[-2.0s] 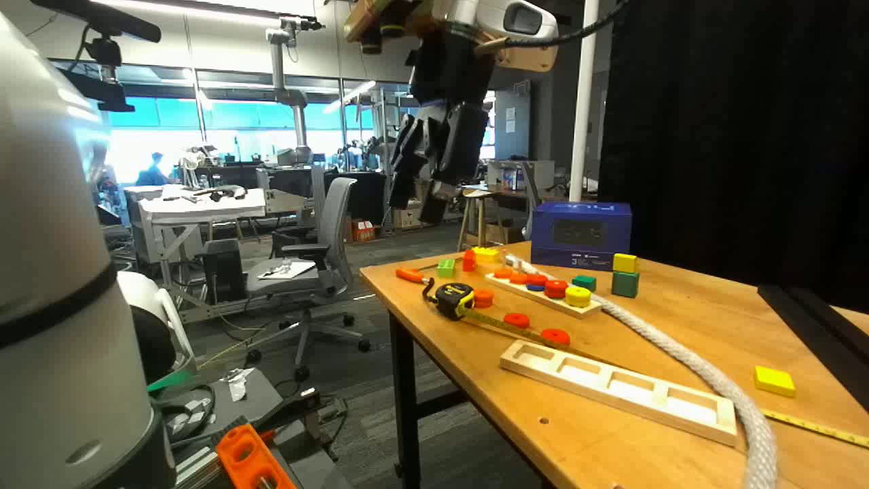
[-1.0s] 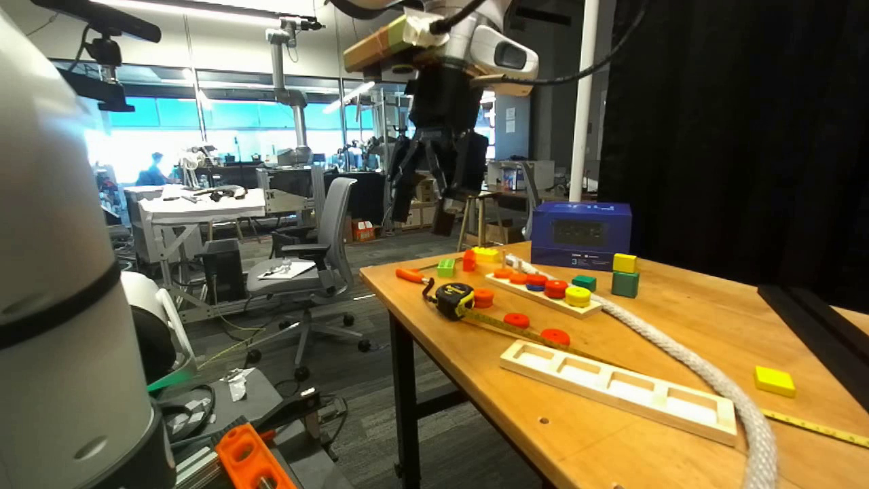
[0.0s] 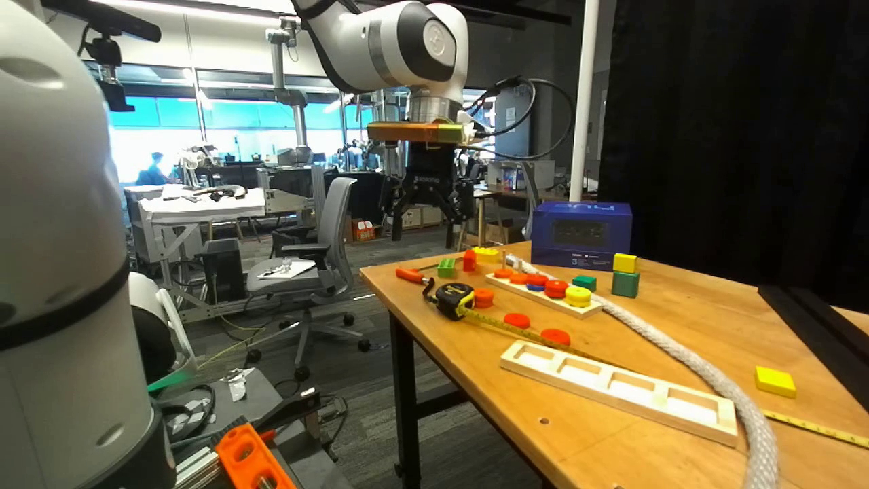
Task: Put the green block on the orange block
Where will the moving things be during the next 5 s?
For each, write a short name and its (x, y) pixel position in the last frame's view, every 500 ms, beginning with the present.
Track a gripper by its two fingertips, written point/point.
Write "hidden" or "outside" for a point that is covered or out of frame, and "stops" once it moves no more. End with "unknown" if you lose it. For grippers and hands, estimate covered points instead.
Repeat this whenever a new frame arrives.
light green toy block: (447, 268) (447, 268) (447, 268) (447, 268) (447, 268) (447, 268) (447, 268) (457, 266) (452, 260) (446, 254) (448, 249)
gripper: (449, 247)/(400, 241) (455, 238)/(409, 235) (468, 241)/(425, 239) (465, 249)/(423, 246) (464, 259)/(424, 254) (471, 268)/(431, 262) (473, 273)/(435, 266) (467, 272)/(449, 269) (462, 271)/(446, 268) (450, 262)/(435, 260) (454, 251)/(439, 251)

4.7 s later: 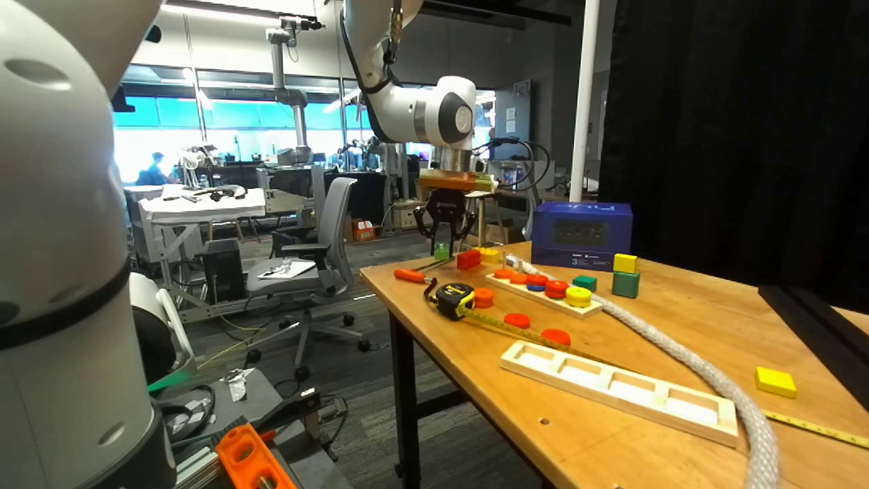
light green toy block: (443, 251) (453, 246) (464, 242) (473, 241) (470, 242) (466, 242) stops
gripper: (450, 255)/(435, 254) (459, 249)/(444, 248) (474, 241)/(459, 240) (486, 245)/(471, 244) (479, 246)/(465, 244) (475, 246)/(461, 244) stops

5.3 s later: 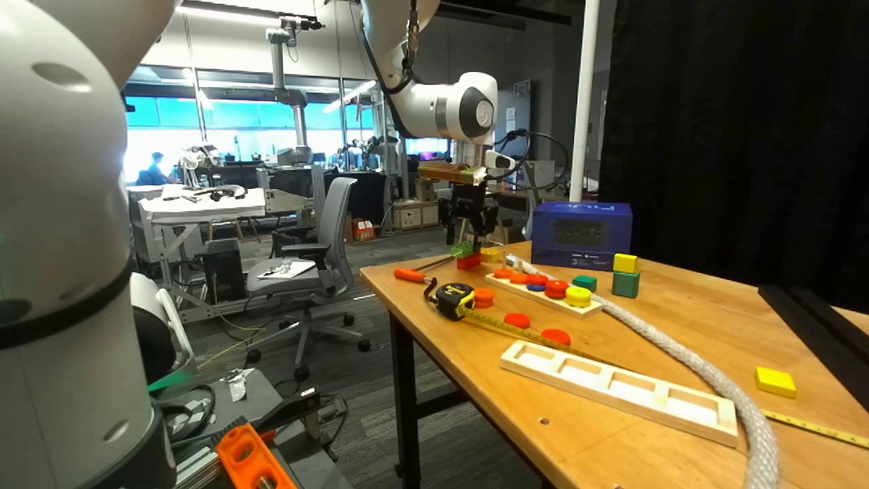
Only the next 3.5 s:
gripper: (477, 251)/(453, 245) (479, 245)/(448, 238) (475, 214)/(443, 215) (475, 175)/(443, 191) (446, 121)/(411, 146) (365, 54)/(321, 81) (332, 28)/(284, 53) (332, 27)/(287, 52)

